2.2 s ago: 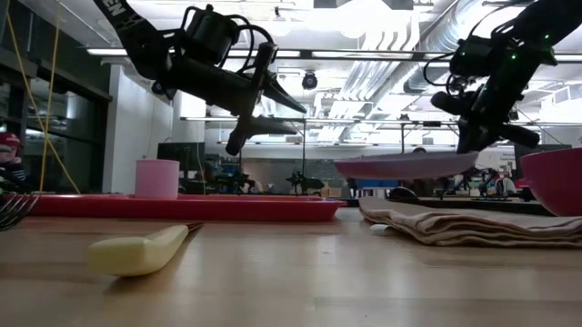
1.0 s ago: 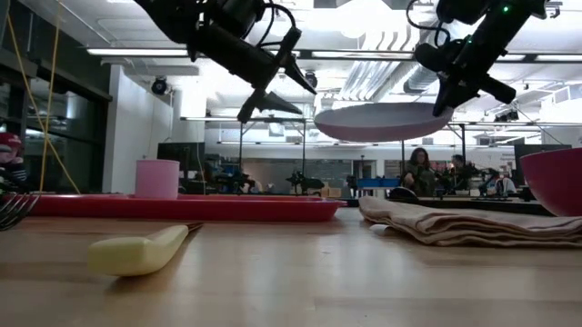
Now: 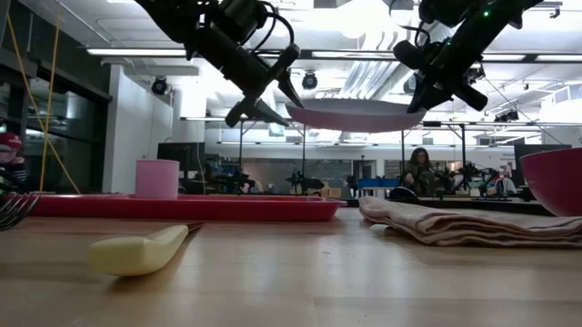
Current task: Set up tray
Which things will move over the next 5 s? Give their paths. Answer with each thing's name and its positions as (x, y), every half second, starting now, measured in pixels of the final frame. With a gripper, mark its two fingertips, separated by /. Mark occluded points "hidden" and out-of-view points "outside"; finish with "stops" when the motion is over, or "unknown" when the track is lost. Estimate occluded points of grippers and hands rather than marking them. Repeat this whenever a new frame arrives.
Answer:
pink plate: (356, 115) (353, 114) (348, 114) (345, 118) (332, 136) (302, 144) (266, 131) (223, 132) (193, 139) (185, 150) (182, 163)
robot's left gripper: (290, 119)/(306, 102) (294, 114)/(299, 109) (295, 113)/(296, 112) (293, 116)/(294, 115) (276, 133)/(278, 132) (249, 128)/(250, 127) (214, 114)/(215, 114) (170, 117)/(172, 117) (136, 126)/(138, 126) (125, 131)/(127, 130) (120, 145)/(121, 145)
robot's right gripper: (406, 117)/(406, 117) (404, 115)/(404, 115) (404, 114)/(404, 114) (398, 110)/(403, 113) (392, 106)/(400, 112) (394, 102)/(401, 109) stops

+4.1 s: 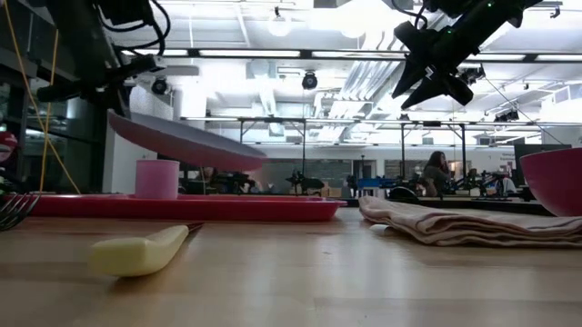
pink plate: (187, 141) (184, 153) (181, 165) (178, 177) (178, 178) (178, 178) (179, 182) (180, 192) stops
robot's left gripper: (131, 129)/(132, 128) (123, 132)/(125, 132) (119, 149)/(120, 149) (117, 164)/(118, 164) (113, 164)/(117, 164) (116, 164)/(121, 164) (114, 164)/(123, 165) (111, 174)/(126, 176) (105, 165)/(125, 167) (111, 125)/(129, 121) (137, 90)/(147, 82)
robot's right gripper: (391, 99)/(398, 106) (391, 100)/(399, 107) (391, 100)/(399, 107) (391, 100)/(399, 107) (391, 100)/(399, 107) (392, 100)/(399, 107) (392, 100)/(399, 107) (392, 100)/(399, 107) (391, 100)/(398, 106) (400, 106)/(406, 113) (412, 111)/(417, 118)

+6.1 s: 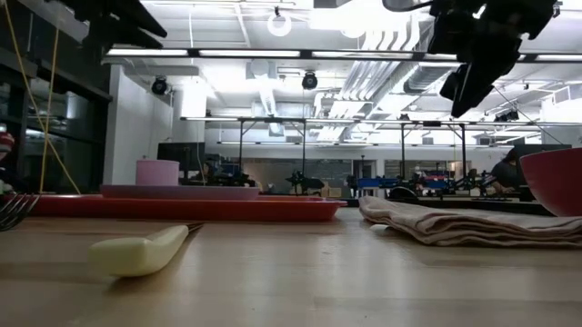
dark pink bowl: (578, 183) (578, 183) (578, 183) (578, 183) (578, 183) (579, 183) (580, 183) (580, 183) (576, 183) (564, 181) (531, 155)
robot's left gripper: (163, 44)/(167, 30) (154, 52)/(156, 38) (146, 55)/(148, 40) (144, 60)/(146, 45) (144, 59)/(146, 45) (142, 63)/(144, 49) (138, 68)/(140, 54) (137, 70)/(139, 56) (139, 67)/(141, 52) (147, 53)/(148, 37) (161, 65)/(164, 50)
robot's right gripper: (459, 104)/(453, 113) (465, 107)/(455, 114) (518, 110)/(501, 119) (544, 135)/(524, 142) (542, 148)/(522, 153) (545, 162)/(530, 166) (534, 165)/(524, 167) (555, 179)/(547, 181) (542, 183)/(542, 183) (521, 176)/(521, 176) (505, 157)/(505, 157)

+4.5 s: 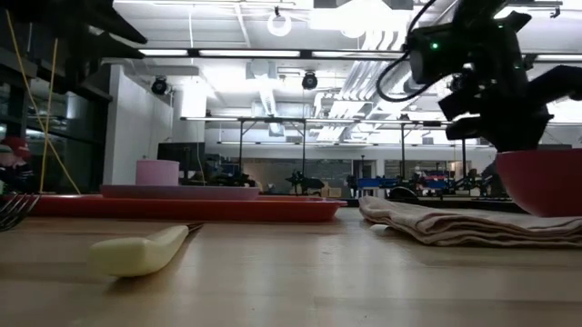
dark pink bowl: (566, 183) (533, 157) (470, 149) (338, 123) (259, 125) (242, 118) (242, 118) (241, 115) (236, 112) (233, 111) (234, 116)
robot's left gripper: (146, 53)/(148, 37) (159, 65)/(163, 50) (172, 77)/(177, 62) (182, 68)/(187, 52) (180, 74)/(187, 58) (182, 67)/(189, 52) (184, 69)/(192, 54) (183, 75)/(191, 62) (188, 79)/(196, 67) (194, 93)/(203, 82) (195, 105)/(204, 95)
robot's right gripper: (524, 178)/(524, 178) (504, 158)/(504, 158) (471, 154)/(471, 154) (358, 124)/(358, 124) (288, 128)/(288, 128) (276, 120)/(276, 120) (281, 120)/(281, 120) (273, 113)/(273, 113) (268, 111)/(268, 111) stops

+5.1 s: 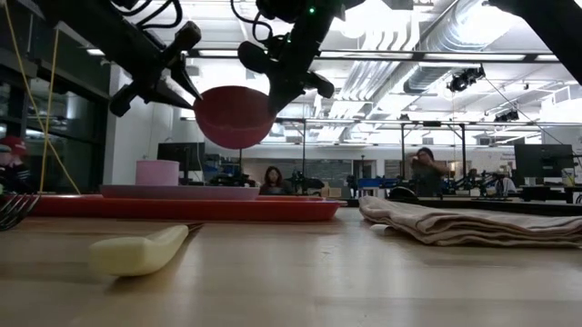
dark pink bowl: (235, 117) (234, 119) (231, 119) (208, 106) (216, 114) (216, 115) (216, 115) (213, 110) (212, 108) (212, 106) (214, 100)
robot's left gripper: (195, 106)/(205, 96) (196, 112)/(206, 103) (192, 116)/(202, 108) (201, 109)/(202, 108) (200, 114)/(200, 113) (200, 116)/(200, 116) (198, 120)/(198, 120) (187, 103)/(187, 103) (180, 95)/(183, 91) (178, 85)/(187, 69) (168, 79)/(182, 51)
robot's right gripper: (267, 111)/(267, 111) (263, 108)/(263, 108) (258, 105)/(258, 105) (241, 92)/(241, 92) (251, 100)/(251, 100) stops

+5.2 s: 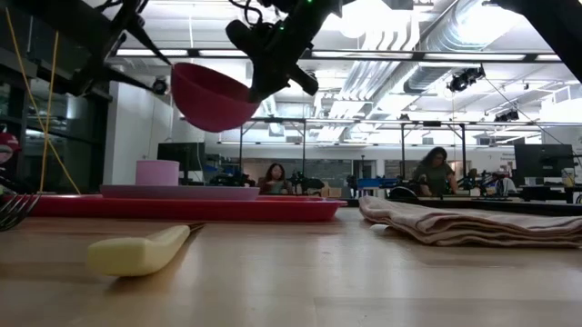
dark pink bowl: (215, 97) (221, 97) (225, 107) (225, 107) (223, 106) (220, 104) (215, 108) (210, 114) (201, 115) (195, 113) (194, 111)
robot's left gripper: (156, 88)/(173, 62) (166, 86)/(182, 60) (168, 87)/(184, 61) (178, 91)/(195, 66) (180, 101)/(199, 77) (181, 106)/(200, 82) (182, 107)/(200, 83) (178, 110)/(182, 106) (173, 116)/(174, 114) (164, 122)/(164, 122) (164, 121)/(164, 121)
robot's right gripper: (250, 100)/(250, 100) (253, 102)/(253, 102) (257, 105)/(257, 105) (259, 107)/(259, 107) (256, 104)/(256, 104) (253, 102)/(253, 102) (255, 103)/(255, 103) (246, 102)/(246, 102) (235, 96)/(236, 96) (217, 79)/(225, 86) (218, 75)/(227, 83)

